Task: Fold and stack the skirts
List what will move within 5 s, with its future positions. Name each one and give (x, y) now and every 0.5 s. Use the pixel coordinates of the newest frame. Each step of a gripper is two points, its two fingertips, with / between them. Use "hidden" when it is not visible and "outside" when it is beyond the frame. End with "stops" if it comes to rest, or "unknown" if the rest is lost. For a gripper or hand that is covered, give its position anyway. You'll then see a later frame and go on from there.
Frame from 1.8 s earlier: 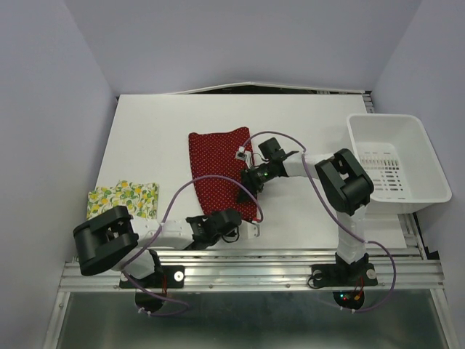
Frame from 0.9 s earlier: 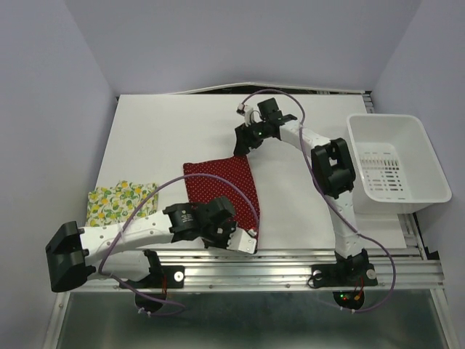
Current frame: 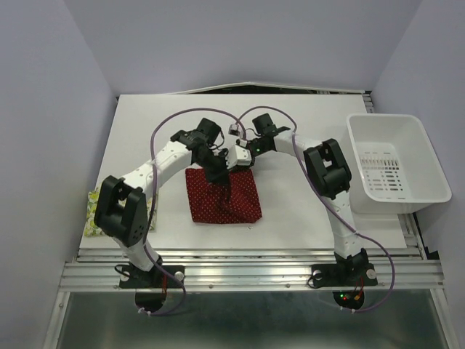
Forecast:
robot's left gripper: (226, 182)/(226, 182) (219, 172)/(219, 172) (211, 174)/(212, 176) (206, 170)/(211, 173) (196, 167)/(203, 167) (198, 177)/(203, 176) (199, 182)/(202, 181) (197, 181)/(197, 181) (197, 181)/(197, 181) (191, 173)/(197, 173) (193, 174)/(200, 174)
robot's right gripper: (232, 173)/(233, 170) (233, 173)/(234, 170) (235, 167)/(242, 158) (247, 174)/(252, 166) (230, 202)/(233, 188) (227, 206)/(230, 191) (225, 205)/(228, 194) (230, 190)/(230, 190) (241, 180)/(242, 180) (242, 177)/(246, 177) (237, 165)/(242, 164)

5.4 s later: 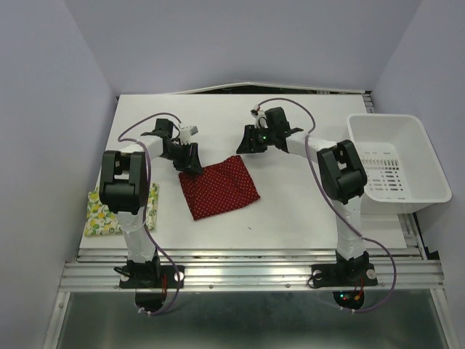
robot's left gripper: (197, 172)/(203, 172) (201, 169)/(208, 169) (208, 169)/(208, 169) (205, 168)/(205, 168) (202, 170)/(202, 170) (203, 169)/(206, 169) (208, 166)/(211, 166) (208, 167)/(211, 167) (204, 168)/(209, 168) (210, 169)/(210, 169) (203, 166)/(203, 166)
robot's right gripper: (236, 152)/(243, 152) (236, 159)/(241, 159) (240, 162)/(240, 162) stops

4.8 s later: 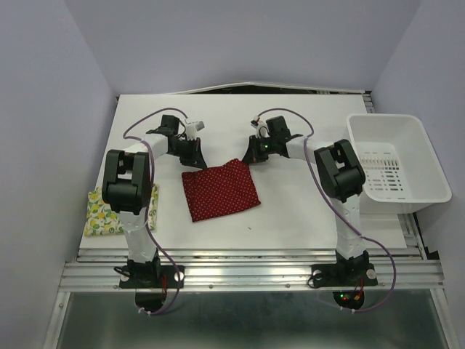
red polka-dot skirt: (221, 190) (221, 190) (221, 190) (221, 190) (232, 184) (237, 182) (237, 182) (237, 182) (236, 181) (230, 178) (227, 179)
robot's left gripper: (207, 167)/(207, 167) (202, 168)/(203, 168) (195, 150)/(201, 151) (202, 183)/(205, 183) (209, 166)/(213, 167) (162, 132)/(184, 131) (148, 152)/(167, 144) (153, 161)/(171, 153) (168, 174)/(184, 167) (185, 179)/(199, 175) (198, 182)/(211, 180)
robot's right gripper: (242, 163)/(242, 163) (243, 163)/(243, 163) (239, 152)/(247, 149) (232, 185)/(237, 183) (249, 180)/(256, 180) (222, 138)/(231, 136) (198, 170)/(209, 165) (201, 172)/(210, 168) (207, 167)/(207, 167) (204, 157)/(204, 157) (203, 156)/(203, 156)

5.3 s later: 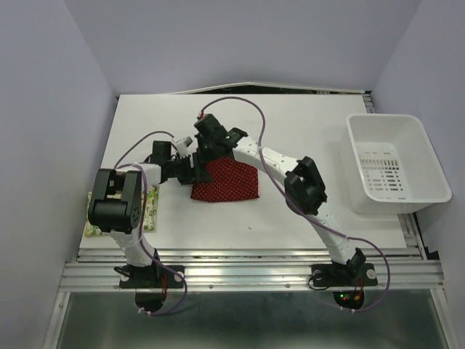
red polka-dot skirt: (226, 179) (220, 180) (200, 183) (173, 186) (147, 189) (137, 184) (128, 193) (130, 203) (124, 204) (119, 205) (118, 205)
robot's left gripper: (202, 181)/(212, 178) (203, 181)/(203, 181) (180, 183)/(180, 183) (152, 185)/(152, 185) (131, 183)/(131, 183) (123, 178)/(124, 178) (108, 187)/(109, 187) (102, 204)/(102, 204) (95, 203)/(95, 203) (89, 205)/(91, 206) (71, 188)/(87, 190)
robot's right gripper: (202, 158)/(202, 158) (196, 161)/(213, 159) (212, 135)/(234, 134) (217, 148)/(240, 146) (214, 148)/(236, 145) (213, 148)/(235, 146) (214, 151)/(235, 148) (215, 153)/(236, 151) stops

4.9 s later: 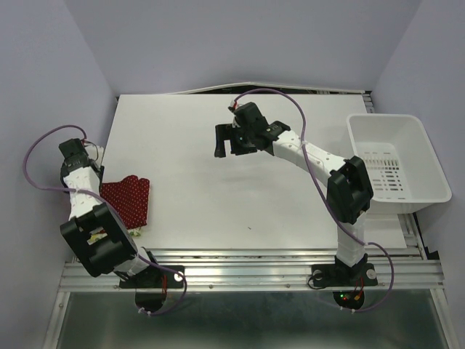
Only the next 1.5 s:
robot's left gripper: (73, 193)/(89, 196) (103, 158)/(126, 166) (182, 125)/(201, 138) (203, 149)/(221, 162)
robot's right gripper: (215, 155)/(236, 151) (239, 144)/(259, 140) (279, 165)/(300, 160) (282, 175)/(304, 170)

